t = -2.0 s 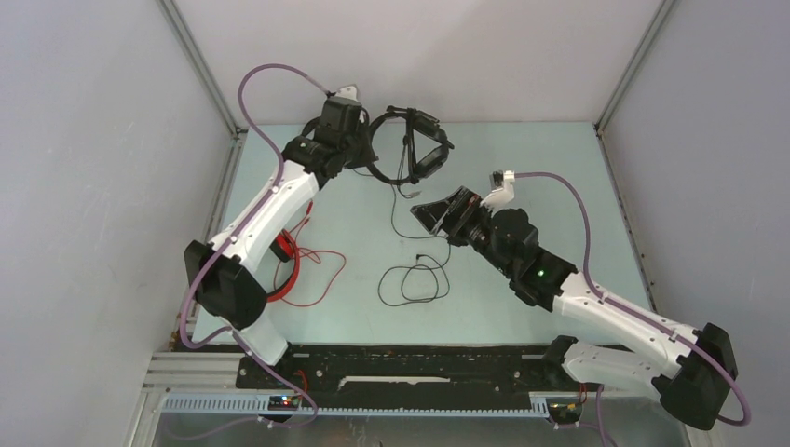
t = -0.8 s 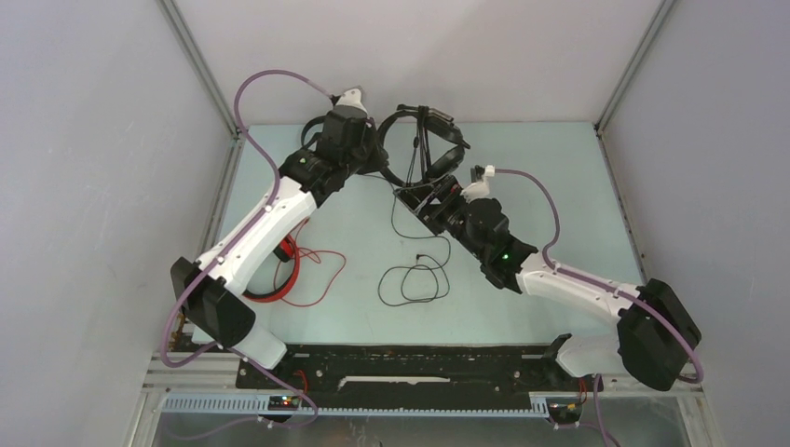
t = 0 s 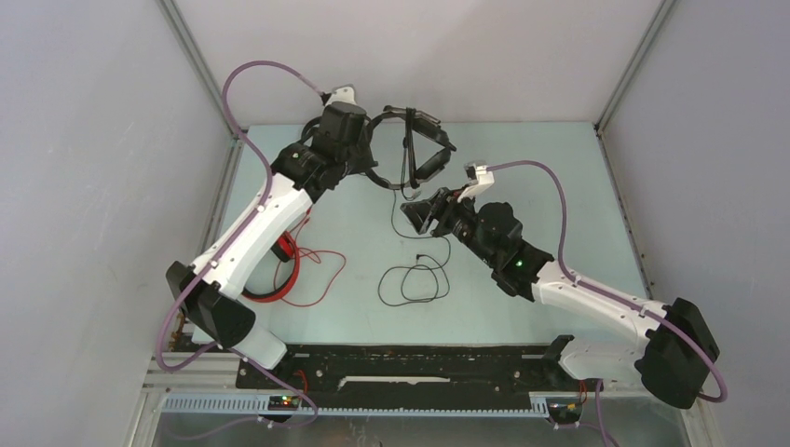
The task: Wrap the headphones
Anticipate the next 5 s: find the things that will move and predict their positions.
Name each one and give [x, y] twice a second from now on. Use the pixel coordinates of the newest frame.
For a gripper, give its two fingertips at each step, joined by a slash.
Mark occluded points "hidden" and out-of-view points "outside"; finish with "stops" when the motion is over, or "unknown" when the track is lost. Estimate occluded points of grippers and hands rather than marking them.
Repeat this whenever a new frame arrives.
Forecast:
black headphones with wrapped cable: [409, 148] [412, 147] [414, 146] [415, 147] [416, 152] [420, 158] [432, 164] [442, 177] [449, 188] [452, 198] [454, 201]
robot's left gripper: [368, 156]/[368, 156] [371, 154]/[371, 154] [372, 154]/[372, 154] [373, 155]/[373, 155] [373, 158]/[373, 158] [382, 168]/[382, 168] [396, 170]/[396, 170] [412, 181]/[412, 181] [422, 199]/[422, 199] [423, 204]/[428, 204] [424, 206]/[433, 205]
robot's right gripper: [403, 205]/[421, 201] [396, 195]/[415, 199] [389, 191]/[404, 201] [394, 181]/[409, 193] [396, 184]/[412, 190] [406, 192]/[422, 193] [423, 195]/[438, 197] [437, 201]/[449, 205] [445, 215]/[456, 221] [447, 219]/[458, 226] [447, 220]/[461, 230]

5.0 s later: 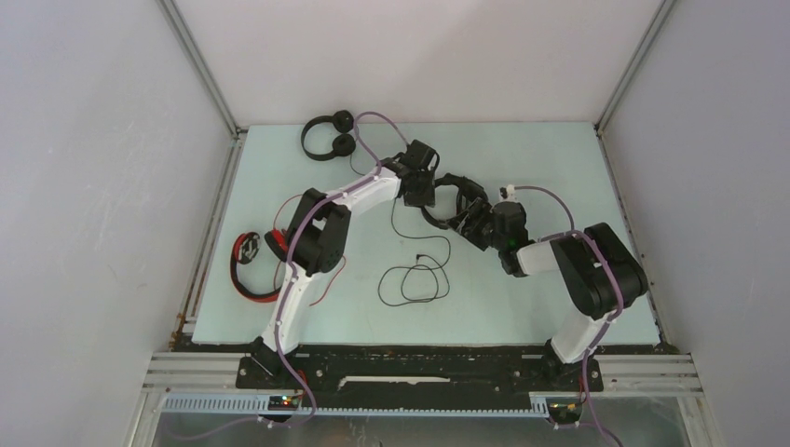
black headphones with round earcups: [328, 136] [328, 136] [328, 136] [328, 136] [328, 136] [331, 134] [337, 139] [354, 132] [383, 139] [395, 170] [404, 190]
robot's left gripper: [424, 206]/[434, 205] [415, 200]/[441, 200] [372, 154]/[406, 157] [322, 146]/[346, 138] [299, 137]/[313, 120] [311, 155]/[319, 143] [317, 154]/[317, 154] [315, 141]/[315, 141] [350, 131]/[350, 131] [363, 167]/[363, 167] [354, 169]/[363, 168]
robot's right gripper: [448, 221]/[462, 231] [451, 224]/[469, 235] [446, 231]/[467, 233] [446, 229]/[467, 230] [438, 217]/[460, 218] [435, 207]/[456, 209] [450, 197]/[471, 200] [448, 200]/[469, 202] [441, 184]/[470, 180] [416, 175]/[445, 171] [431, 186]/[434, 186]

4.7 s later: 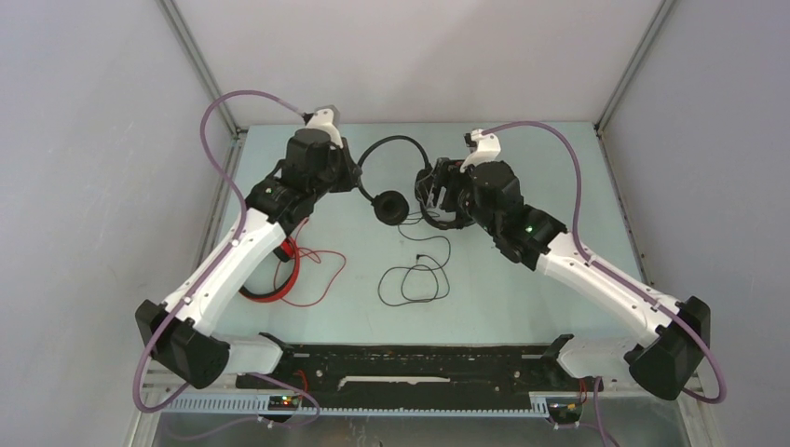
black headphones with round earcups: [395, 180] [409, 195] [411, 208] [409, 210] [406, 212] [390, 217] [383, 221] [379, 222] [370, 224] [362, 201] [364, 186]
robot's left gripper: [360, 170]/[360, 170] [346, 171]/[378, 170] [337, 172]/[373, 180] [355, 180]/[381, 194] [353, 183]/[383, 204] [365, 193]/[365, 193] [354, 203]/[354, 203] [356, 209]/[356, 209] [349, 206]/[349, 206] [334, 194]/[334, 194] [335, 171]/[335, 171]
robot's right gripper: [419, 183]/[444, 182] [431, 191]/[436, 190] [434, 203]/[440, 200] [429, 207]/[434, 204] [438, 205]/[442, 202] [428, 208]/[432, 204] [421, 200]/[426, 195] [416, 233]/[435, 200] [392, 278]/[394, 240] [412, 269]/[429, 232] [402, 264]/[416, 224]

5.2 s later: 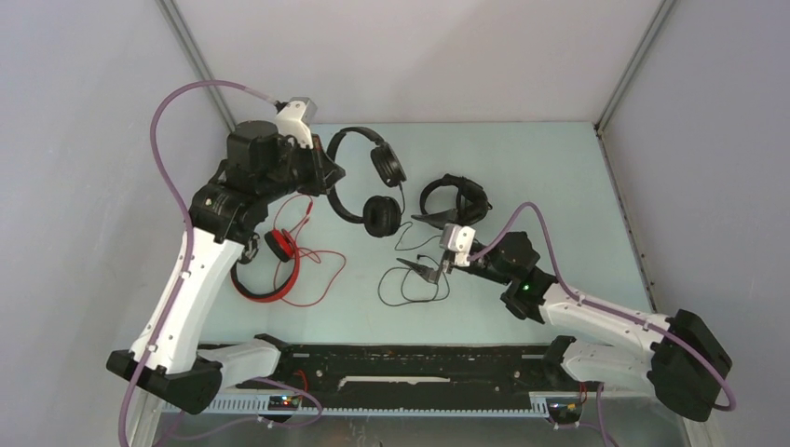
black headphones with round earcups: [365, 182] [368, 186] [368, 196] [375, 241] [382, 277] [378, 273] [370, 245] [369, 220] [372, 197] [372, 181] [371, 173]
robot's left gripper: [343, 171]/[343, 171] [352, 176]/[352, 176] [362, 179]/[362, 179] [378, 215]/[378, 215] [384, 259]/[384, 259] [362, 254]/[362, 254] [332, 226]/[332, 226] [329, 208]/[329, 208] [334, 189]/[334, 189] [341, 180]/[341, 180] [344, 176]/[344, 176]
robot's right gripper: [397, 255]/[411, 216] [394, 247]/[403, 223] [397, 235]/[397, 235] [407, 219]/[407, 219] [416, 206]/[416, 206] [424, 197]/[424, 197] [413, 218]/[413, 218] [375, 259]/[376, 258] [371, 269]/[373, 265] [376, 275]/[377, 271] [361, 278]/[361, 278]

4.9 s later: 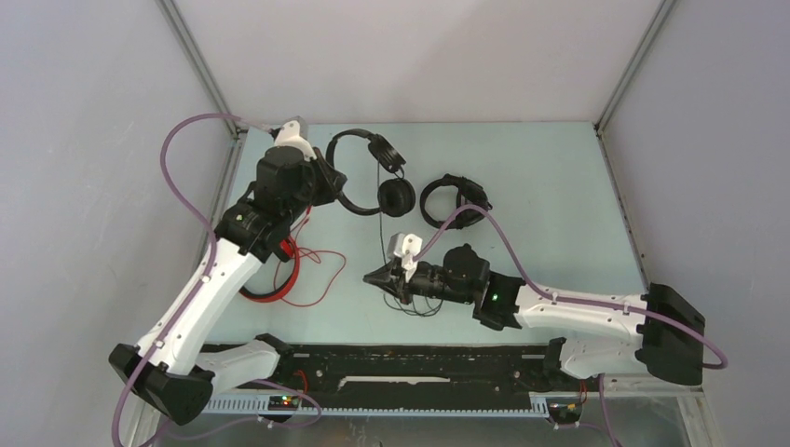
black headphones with round earcups: [370, 173] [375, 170] [379, 173] [385, 179] [386, 182] [382, 180] [383, 190] [379, 210] [371, 213] [366, 221] [368, 223]
robot's left gripper: [343, 176]/[343, 176] [348, 174]/[348, 174] [350, 175]/[350, 175] [361, 180]/[361, 180] [364, 183]/[364, 183] [365, 180]/[365, 180] [371, 184]/[371, 184] [362, 201]/[362, 201] [345, 206]/[345, 206] [335, 214]/[335, 214] [339, 216]/[339, 216]
robot's right gripper: [364, 276]/[364, 276] [347, 264]/[347, 264] [332, 260]/[332, 260] [331, 270]/[331, 270] [333, 266]/[333, 266] [382, 263]/[383, 260] [398, 246]/[398, 245] [405, 242]/[410, 235] [412, 258]/[425, 239] [405, 222]/[425, 198] [383, 226]/[405, 202]

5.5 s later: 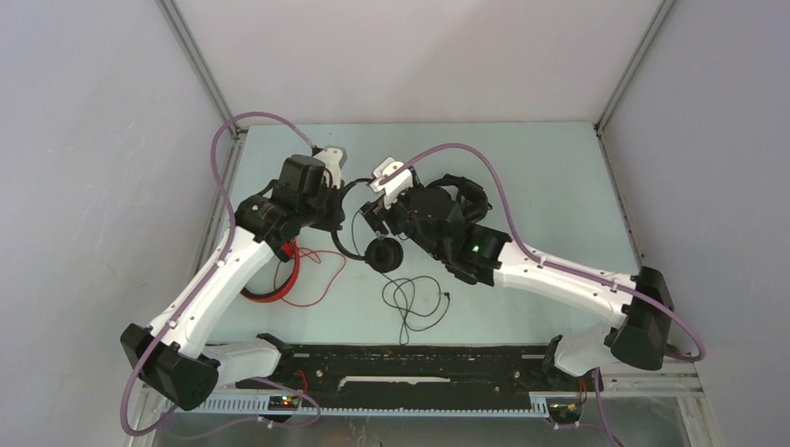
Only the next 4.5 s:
black headphones with round earcups: [370, 225] [372, 219] [361, 180] [363, 178] [363, 166] [366, 198] [369, 239] [370, 244] [372, 238] [375, 236]
robot's left gripper: [343, 217]/[343, 217] [342, 211]/[342, 211] [332, 179]/[332, 179] [339, 177]/[339, 177] [340, 166]/[340, 166] [350, 185]/[350, 185] [358, 222]/[358, 222] [355, 214]/[355, 214] [355, 205]/[355, 205] [355, 203]/[355, 203]
robot's right gripper: [365, 208]/[390, 185] [370, 222]/[397, 193] [393, 258]/[414, 224] [375, 273]/[391, 245] [378, 292]/[385, 281] [412, 249]/[412, 249] [419, 227]/[419, 227] [430, 234]/[430, 234] [437, 217]/[437, 217] [444, 202]/[444, 202]

